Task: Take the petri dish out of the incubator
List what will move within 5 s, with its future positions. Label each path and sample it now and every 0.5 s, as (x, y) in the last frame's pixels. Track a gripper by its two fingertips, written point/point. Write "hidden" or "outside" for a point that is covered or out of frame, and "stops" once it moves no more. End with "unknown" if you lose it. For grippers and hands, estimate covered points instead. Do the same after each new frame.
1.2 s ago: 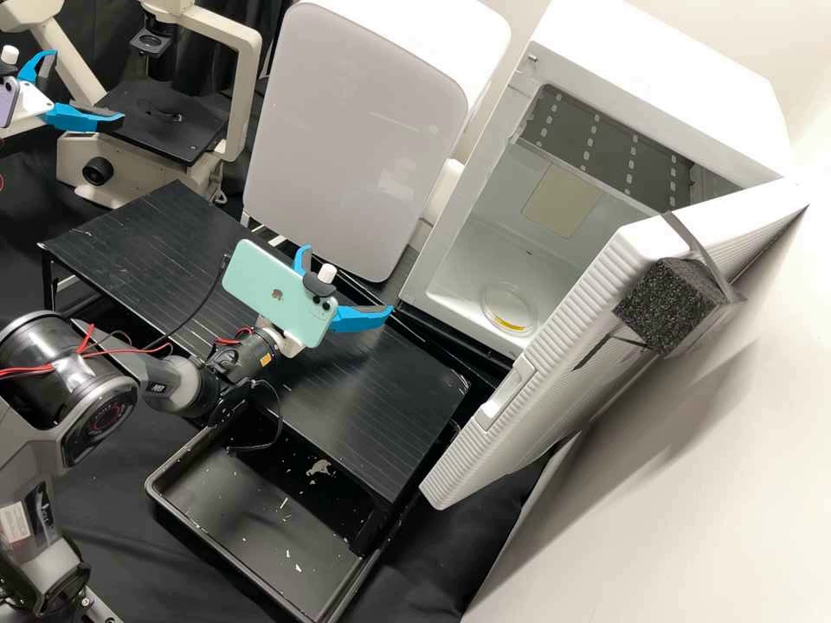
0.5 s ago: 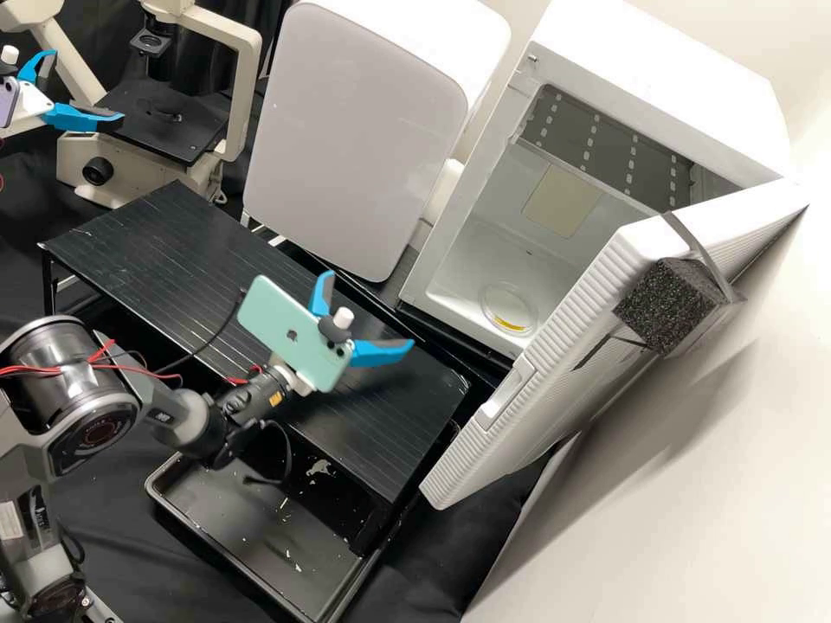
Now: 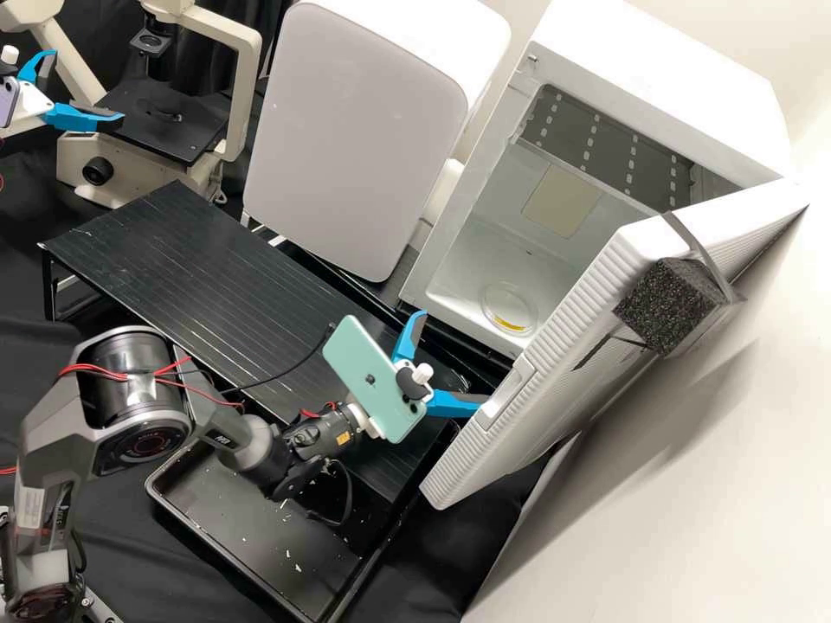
clear petri dish with yellow label: (509, 309) (509, 309) (509, 309) (509, 309) (509, 309) (509, 309) (509, 309) (510, 308) (511, 308) (503, 314) (472, 326)
robot's right gripper: (490, 402)/(424, 314) (524, 384)/(458, 301) (537, 371)/(470, 293) (550, 361)/(481, 287) (556, 359)/(488, 285) (545, 336)/(503, 295) (540, 333)/(498, 293) (539, 331)/(497, 291) (540, 331)/(498, 290) (529, 335)/(488, 294) (508, 353)/(466, 306)

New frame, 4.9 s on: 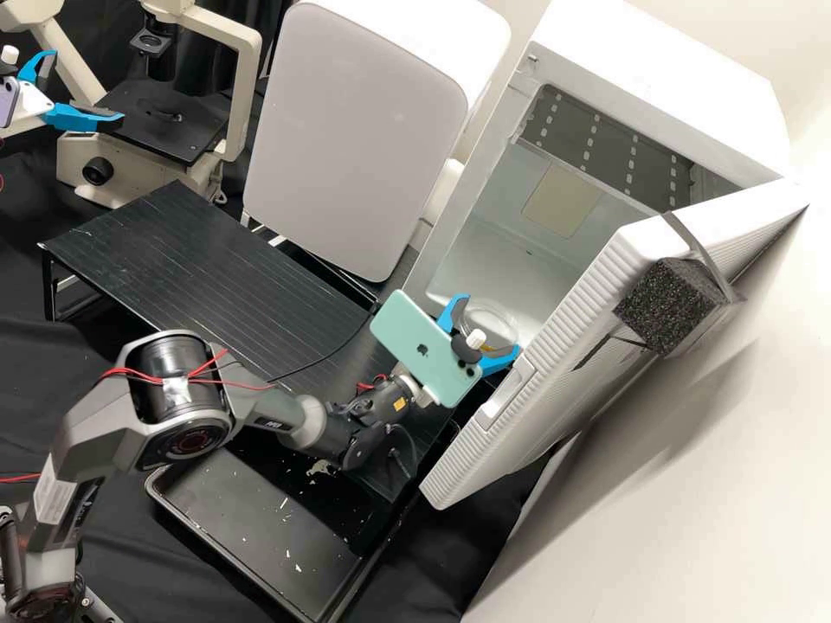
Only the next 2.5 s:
clear petri dish with yellow label: (486, 327) (415, 319) (295, 301) (259, 303) stops
robot's right gripper: (515, 347)/(473, 302) (446, 342)/(401, 295) (330, 316)/(272, 285) (289, 311)/(227, 291) (308, 326)/(202, 290) (322, 326)/(216, 273)

